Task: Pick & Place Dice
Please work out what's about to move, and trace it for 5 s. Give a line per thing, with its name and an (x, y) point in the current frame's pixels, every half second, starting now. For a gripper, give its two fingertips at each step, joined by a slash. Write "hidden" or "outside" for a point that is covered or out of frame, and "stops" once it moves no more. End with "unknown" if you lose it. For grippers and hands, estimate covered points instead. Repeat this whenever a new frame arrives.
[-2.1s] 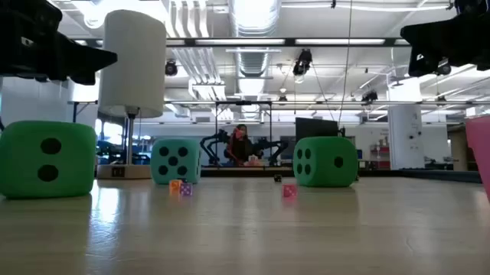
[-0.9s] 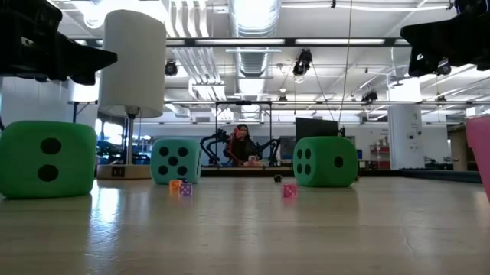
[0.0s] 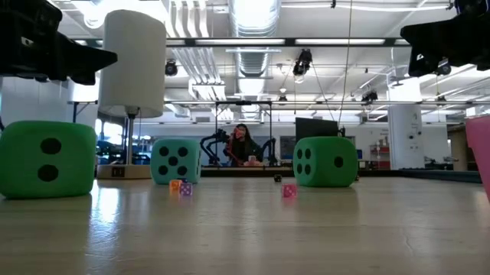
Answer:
robot's right gripper: (401, 32)/(401, 32) (401, 32)/(401, 32) (402, 31)/(402, 31) outside outside (373, 9)/(373, 9) (360, 39)/(360, 39) (354, 40)/(354, 40) (347, 44)/(342, 47) (343, 47)/(331, 52) (339, 33)/(327, 40)

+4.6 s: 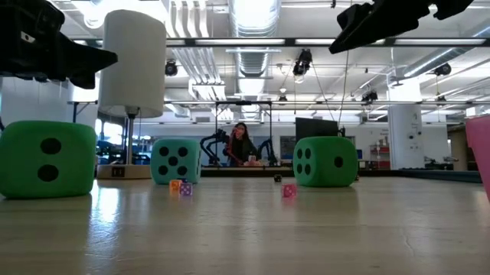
robot's right gripper: (344, 46)/(331, 51) (339, 33)/(327, 39) (326, 49)/(318, 54) (323, 93)/(315, 93) (326, 107)/(313, 107) (331, 124)/(311, 126) (332, 138)/(312, 139) (334, 144)/(312, 144) (338, 161)/(316, 160) (340, 166)/(316, 165) (340, 165)/(318, 165)

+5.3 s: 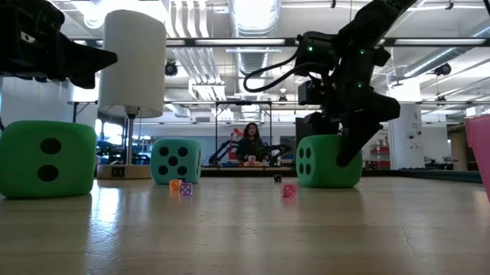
large green foam die: (329, 161) (329, 161) (330, 161) (330, 159) (332, 148) (334, 137) (377, 83) (453, 38) hidden hidden hidden
robot's right gripper: (339, 165)/(318, 165) (341, 166)/(319, 166) (341, 166)/(319, 166) (341, 166)/(319, 166) (341, 166)/(319, 166) (342, 149)/(320, 149) (382, 85)/(356, 93) outside/(447, 38) outside outside outside

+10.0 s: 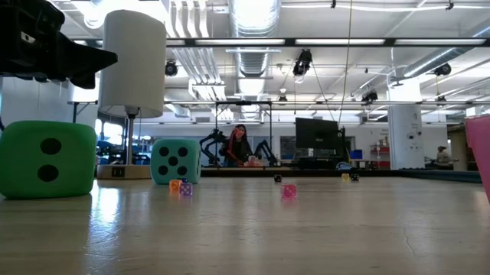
robot's left gripper: (117, 58)/(116, 58) (117, 58)/(116, 58) (117, 58)/(116, 58) (117, 58)/(116, 58) (117, 58)/(116, 58) (117, 58)/(116, 58) (117, 57)/(116, 57) (128, 48)/(127, 48) (142, 82)/(142, 82) (143, 127)/(144, 127) (142, 156)/(142, 156)
robot's right gripper: outside outside outside (398, 39)/(396, 42) (332, 76)/(340, 74) (302, 90)/(309, 90) (295, 84)/(296, 91) (291, 81)/(293, 89) (290, 79)/(292, 88) stops

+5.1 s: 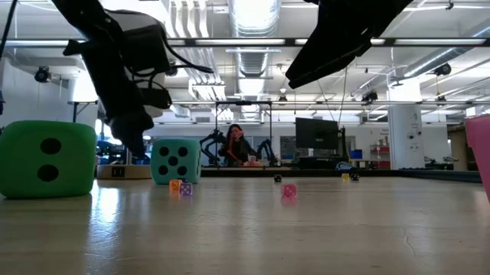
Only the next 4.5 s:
large teal foam die: (176, 161) (188, 161) (201, 161) (214, 161) (229, 161) (238, 161) (238, 161) (242, 161) (268, 161) (275, 161)
robot's left gripper: (144, 158)/(144, 159) (165, 162)/(166, 162) (177, 158)/(178, 158) (183, 154)/(184, 154) (205, 153)/(205, 153) (204, 146)/(205, 146) (202, 149)/(203, 149) (218, 162)/(218, 163) (248, 154)/(248, 155) (246, 139)/(246, 139)
robot's right gripper: (288, 77)/(291, 86) (288, 77)/(290, 86) (288, 76)/(290, 86) (288, 77)/(290, 86) (288, 77)/(290, 86) (288, 76)/(290, 86) (288, 76)/(290, 86) (285, 73)/(288, 83) (286, 73)/(288, 83) (293, 68)/(296, 79)

